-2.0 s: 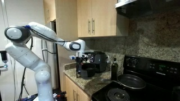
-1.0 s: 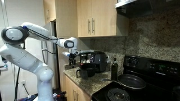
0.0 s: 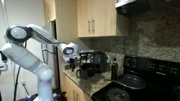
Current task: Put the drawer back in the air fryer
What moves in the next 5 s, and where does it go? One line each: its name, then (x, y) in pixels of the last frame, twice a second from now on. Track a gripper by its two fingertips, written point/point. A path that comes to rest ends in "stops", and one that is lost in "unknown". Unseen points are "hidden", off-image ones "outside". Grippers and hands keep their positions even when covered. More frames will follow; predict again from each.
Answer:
black air fryer drawer: (87, 70) (87, 70) (87, 70) (87, 70) (87, 70) (87, 70) (87, 70) (89, 71) (87, 70) (87, 69) (87, 67)
gripper: (73, 71)/(71, 68) (75, 69)/(73, 65) (76, 68)/(74, 65) (76, 67)/(74, 64) (75, 71)/(74, 68) (78, 72)/(76, 69) (79, 73)/(78, 71) (82, 73)/(81, 72) (80, 72)/(79, 71) (82, 71)/(80, 70) (82, 65)/(80, 64)

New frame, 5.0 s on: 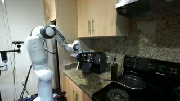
black air fryer drawer: (87, 67) (89, 67) (91, 68) (90, 67) (91, 67) (94, 67) (94, 67) (96, 66) stops
gripper: (82, 65)/(80, 64) (84, 66)/(82, 65) (85, 69)/(84, 68) (84, 67)/(83, 66) (85, 67)/(84, 67) (88, 65)/(87, 65) (89, 66)/(88, 66) (91, 66)/(90, 65) (91, 65)/(90, 65) (92, 65)/(90, 65) (93, 64)/(90, 62)

